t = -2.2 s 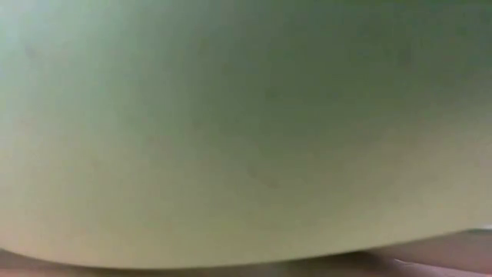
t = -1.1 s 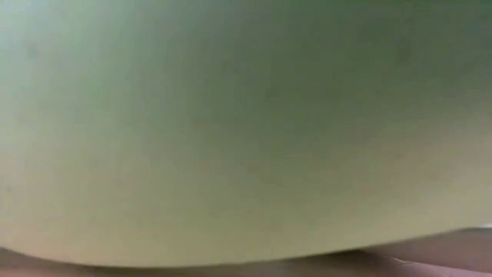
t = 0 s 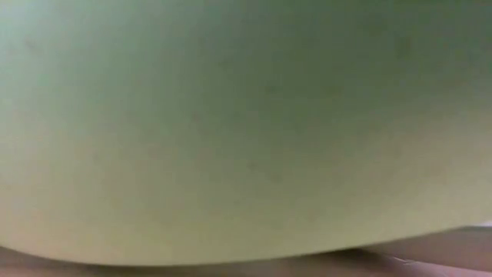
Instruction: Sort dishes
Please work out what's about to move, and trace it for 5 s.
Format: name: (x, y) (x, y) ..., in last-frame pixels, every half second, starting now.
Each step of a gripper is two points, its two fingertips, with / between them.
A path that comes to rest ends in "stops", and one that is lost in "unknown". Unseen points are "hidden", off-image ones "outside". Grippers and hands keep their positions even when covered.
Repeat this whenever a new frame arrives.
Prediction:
light green plate: (215, 105) (218, 114) (222, 123) (184, 118) (158, 117) (158, 123) (156, 121) stops
dark green plate: hidden hidden hidden hidden hidden (223, 0) (229, 0) (234, 0) (208, 0) hidden hidden
grey plate: (490, 215) (490, 215) (490, 215) (471, 205) (452, 197) (446, 195) stops

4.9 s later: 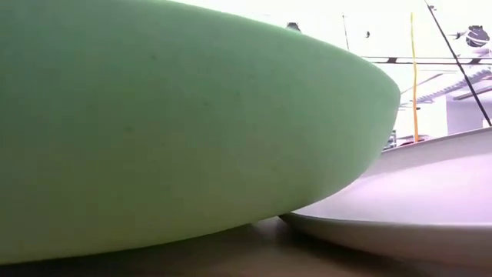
dark green plate: hidden hidden hidden hidden (173, 35) (171, 52) (171, 56) stops
black robot gripper: outside outside outside outside (184, 27)/(177, 30) (192, 48)/(184, 51) (192, 52)/(184, 55) (191, 52)/(184, 55) (191, 52)/(183, 55) (189, 53)/(181, 56) (188, 56)/(180, 59)

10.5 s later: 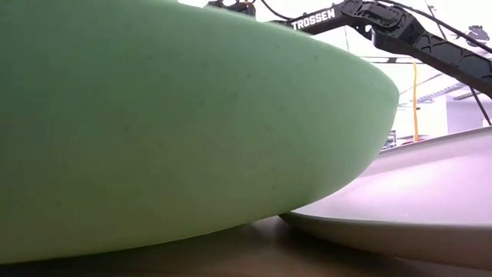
black robot gripper: (181, 58)/(173, 62) (182, 55)/(164, 60) (183, 53)/(159, 58) (181, 50)/(157, 56) (177, 45)/(153, 50) (172, 39)/(149, 45) (164, 25)/(142, 31) (158, 13)/(137, 20) outside outside outside

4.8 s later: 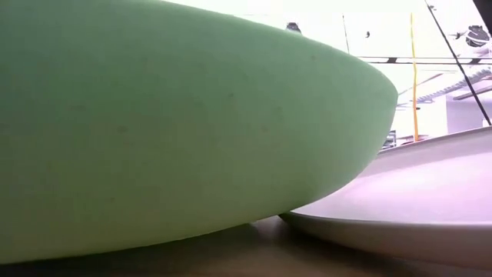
light green plate: (150, 122) (150, 122) (150, 124) (148, 134) (146, 144) (135, 23) (171, 2) (187, 19) (189, 20) (192, 21) (194, 22)
grey plate: (446, 195) (446, 195) (447, 195) (454, 191) (460, 188) (457, 187) stops
black robot gripper: outside (157, 37)/(131, 33) (170, 80)/(150, 74) (165, 85)/(150, 78) (159, 91)/(151, 82) outside outside outside outside outside outside

